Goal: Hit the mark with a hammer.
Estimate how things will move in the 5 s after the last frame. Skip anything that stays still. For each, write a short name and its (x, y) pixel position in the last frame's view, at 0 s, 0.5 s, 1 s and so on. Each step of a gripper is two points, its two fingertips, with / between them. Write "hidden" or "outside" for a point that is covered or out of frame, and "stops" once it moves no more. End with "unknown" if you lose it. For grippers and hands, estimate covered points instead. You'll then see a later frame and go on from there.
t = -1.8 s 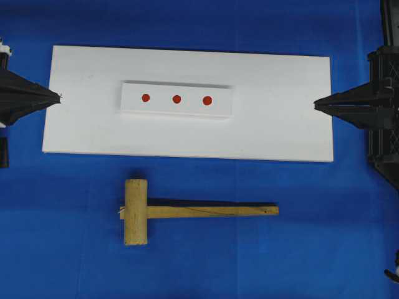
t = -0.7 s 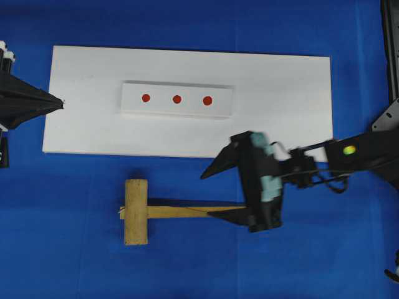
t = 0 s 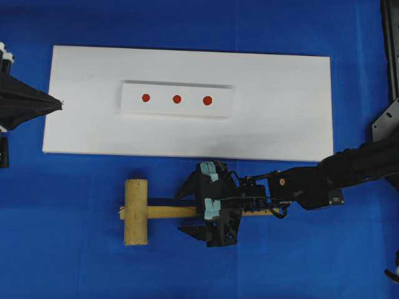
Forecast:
wooden mallet: (199, 212) (199, 211) (198, 196) (197, 180) (197, 144) (197, 110) (195, 97) (192, 93) stops
robot's left gripper: (59, 101)/(58, 104) (59, 101)/(58, 105) (60, 103)/(59, 106) (61, 103)/(60, 107) (60, 103)/(60, 107) (60, 103)/(60, 107) (60, 103)/(60, 107) (61, 104)/(60, 107) (63, 102)/(62, 112) (71, 76)/(67, 123) (112, 69)/(112, 115)
robot's right gripper: (178, 233)/(179, 194) (178, 216)/(178, 210) (171, 216)/(171, 209) (170, 205)/(170, 197) (165, 137)/(166, 130) (166, 122)/(166, 115) (168, 99)/(168, 92) (166, 93)/(166, 86) stops

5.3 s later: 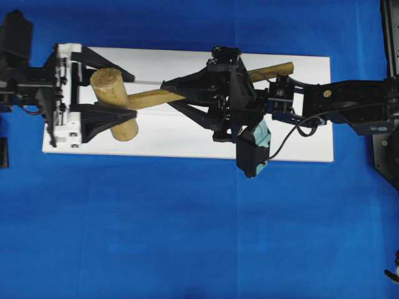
wooden mallet: (192, 95) (194, 92) (193, 93) (193, 94) (192, 98) (190, 103) (189, 109) (188, 111) (190, 114) (201, 119) (205, 116)
robot's left gripper: (137, 73)/(138, 116) (145, 83)/(148, 112) (146, 88)/(147, 109) (145, 89)/(147, 110) (139, 101)/(139, 126) (131, 104)/(129, 130) (131, 104)/(129, 130) (131, 105)/(129, 131) (131, 91)/(128, 142) (105, 88)/(102, 139) (62, 86)/(57, 138)
robot's right gripper: (166, 96)/(166, 88) (168, 94)/(167, 86) (169, 97)/(168, 89) (172, 121)/(166, 71) (179, 123)/(176, 70) (187, 133)/(190, 81) (188, 116)/(190, 99) (190, 115)/(190, 111) (190, 116)/(190, 112) (202, 122)/(202, 118) (207, 122)/(207, 118)

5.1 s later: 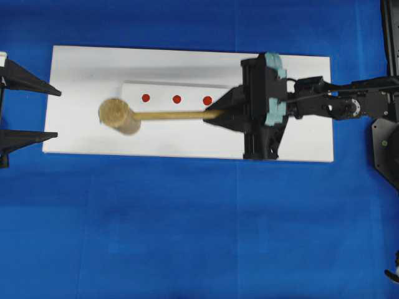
wooden mallet: (205, 115) (202, 82) (205, 92) (213, 90) (228, 91) (244, 95) (259, 86) (278, 90) (274, 103) (270, 95) (236, 99)
robot's right gripper: (206, 117)/(206, 113) (206, 82)/(207, 79) (213, 104)/(214, 101) (215, 98)/(216, 94) (244, 89)/(245, 86) (249, 105)/(250, 102) (266, 95)/(267, 91) (282, 101)/(282, 97) (276, 117)/(277, 114) (275, 99)/(275, 95) (239, 109)/(240, 105)

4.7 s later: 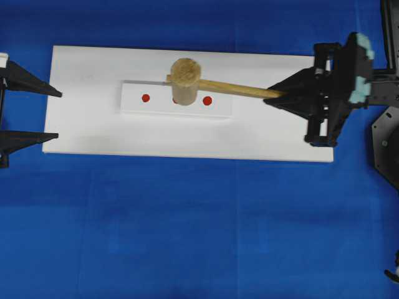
wooden mallet: (268, 91) (218, 104) (190, 110) (188, 110) (188, 108) (188, 107) (189, 107) (190, 108) (190, 108) (191, 115) (191, 115)
robot's left gripper: (63, 89)/(58, 140) (63, 89)/(58, 140) (66, 83)/(64, 133) (112, 82)/(112, 132) (138, 84)/(138, 131) (137, 98)/(137, 122) (137, 99)/(137, 123) (132, 102)/(135, 118) (133, 107)/(138, 110) (138, 114)/(142, 116) (138, 114)/(142, 117)
robot's right gripper: (267, 100)/(267, 96) (218, 111)/(218, 107) (189, 112)/(189, 108) (189, 112)/(189, 108) (189, 112)/(189, 108) (189, 112)/(189, 108) (186, 135)/(190, 87) (184, 132)/(188, 82) (184, 130)/(187, 80) (180, 133)/(183, 87) (182, 116)/(182, 110)

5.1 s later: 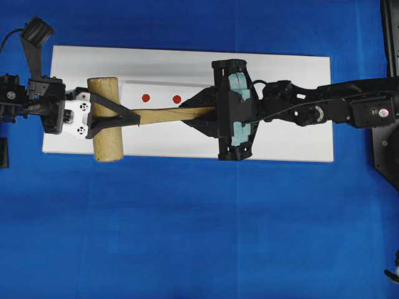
wooden mallet: (191, 115) (192, 119) (197, 123) (215, 117) (212, 132) (210, 187) (207, 200) (203, 209) (199, 212) stops
robot's left gripper: (138, 113)/(142, 116) (137, 110)/(142, 118) (125, 106)/(133, 118) (86, 106)/(91, 118) (83, 96)/(86, 119) (84, 77)/(88, 111) stops
robot's right gripper: (183, 118)/(183, 112) (183, 120)/(183, 114) (188, 121)/(188, 116) (210, 119)/(210, 114) (211, 137)/(211, 131) (209, 194)/(210, 189) (208, 205)/(209, 200) (202, 216)/(202, 211) (199, 215)/(200, 210) (196, 223)/(200, 197) (192, 226)/(198, 189)

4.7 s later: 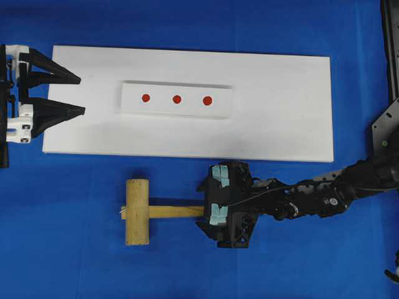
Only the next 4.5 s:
robot's left gripper: (82, 79)/(87, 113) (82, 79)/(87, 113) (80, 78)/(84, 113) (79, 75)/(81, 115) (62, 78)/(60, 123) (47, 83)/(44, 129) (47, 90)/(44, 134) stops
robot's right gripper: (194, 225)/(200, 188) (192, 226)/(196, 185) (199, 181)/(205, 140) (203, 140)/(210, 100) (274, 130)/(277, 86) (318, 137)/(319, 96) (320, 140)/(322, 102) stops

